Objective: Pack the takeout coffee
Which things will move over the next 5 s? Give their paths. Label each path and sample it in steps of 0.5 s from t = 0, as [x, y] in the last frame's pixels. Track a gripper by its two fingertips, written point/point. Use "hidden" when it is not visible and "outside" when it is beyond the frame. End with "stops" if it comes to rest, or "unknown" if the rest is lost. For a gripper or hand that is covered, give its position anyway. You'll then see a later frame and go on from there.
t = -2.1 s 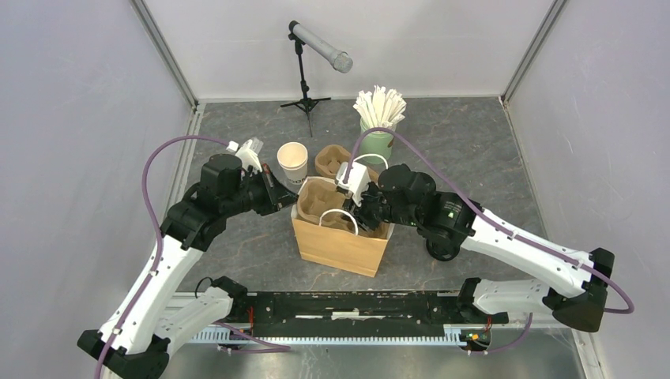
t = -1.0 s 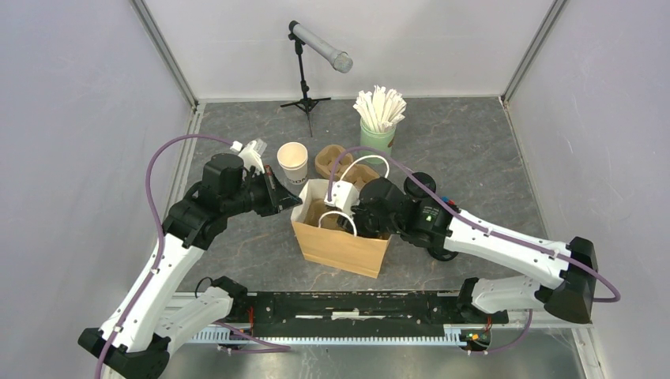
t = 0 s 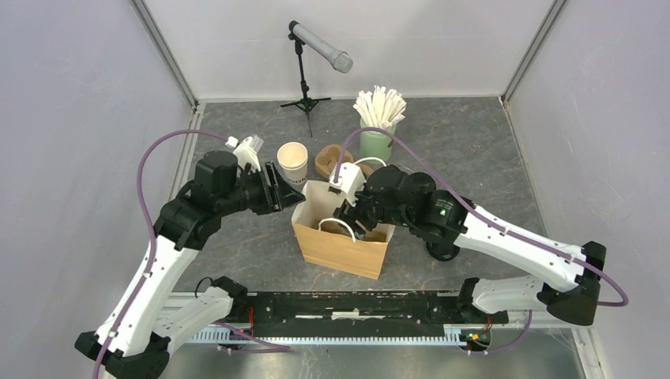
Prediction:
robot's left gripper: [292, 199]/[304, 197] [290, 185]/[306, 184] [279, 186]/[301, 185] [290, 197]/[310, 198] [293, 198]/[312, 200] [286, 197]/[308, 200] stops
robot's right gripper: [339, 222]/[351, 199] [345, 192]/[372, 166] [392, 163]/[430, 153] [406, 167]/[443, 163] [408, 174]/[439, 165] [410, 183]/[437, 172] [407, 186]/[433, 174] [407, 188]/[432, 176] stops

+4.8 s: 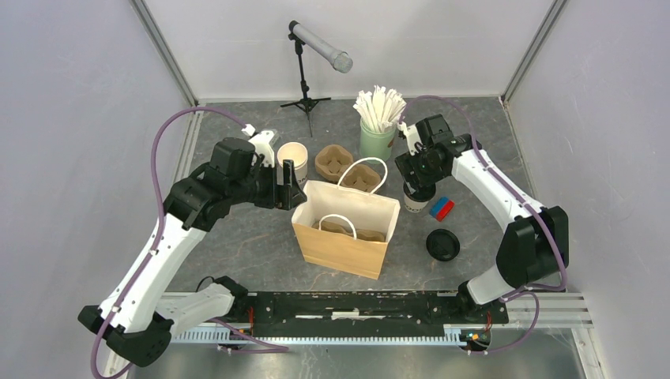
brown paper bag: [344, 229] [344, 229] [344, 229] [344, 229] [344, 229] [349, 221] [353, 218] [351, 226] [351, 230] stops
white coffee cup with black lid: [418, 195] [417, 153] [394, 137] [368, 158] [352, 193] [352, 199] [355, 197] hidden hidden hidden hidden
robot's left gripper: [282, 195]/[305, 198] [283, 195]/[306, 198] [283, 192]/[306, 195] [285, 190]/[307, 192] [292, 193]/[309, 193] [315, 184]/[315, 184] [309, 188]/[323, 192] [298, 222]/[312, 225] [303, 235]/[308, 236] [302, 228]/[313, 232] [300, 240]/[305, 242]
robot's right gripper: [410, 190]/[432, 179] [415, 161]/[440, 150] [406, 128]/[431, 113] [370, 184]/[383, 162] [357, 208]/[373, 184] [353, 191]/[372, 164] [352, 227]/[364, 197] [350, 256]/[359, 225] [349, 255]/[359, 225] [348, 255]/[355, 225] [351, 259]/[357, 230]

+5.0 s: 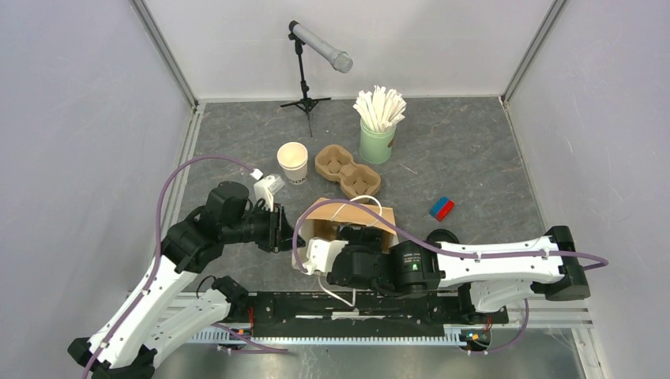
robot's right gripper: [351, 258]/[357, 229] [359, 255]/[363, 228] [363, 247]/[367, 221] [361, 244]/[365, 218] [370, 244]/[373, 217] stops

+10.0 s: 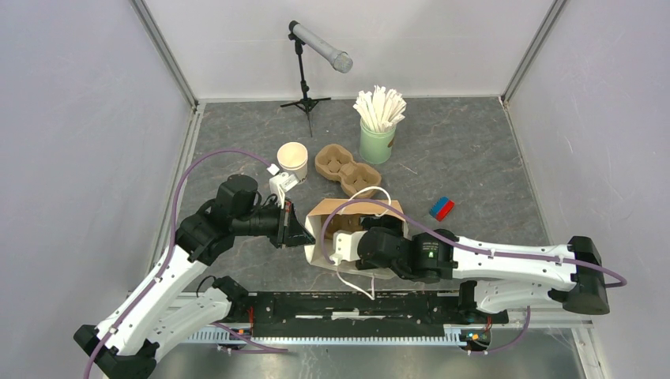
robot's right gripper: [379, 241]/[381, 215] [376, 243]/[379, 217] [376, 241]/[381, 215] [375, 238]/[380, 211] [370, 240]/[375, 213] [365, 245]/[368, 218] [369, 239]/[371, 213] [363, 240]/[365, 213] [368, 241]/[368, 215] [375, 240]/[375, 213] [382, 238]/[380, 212]

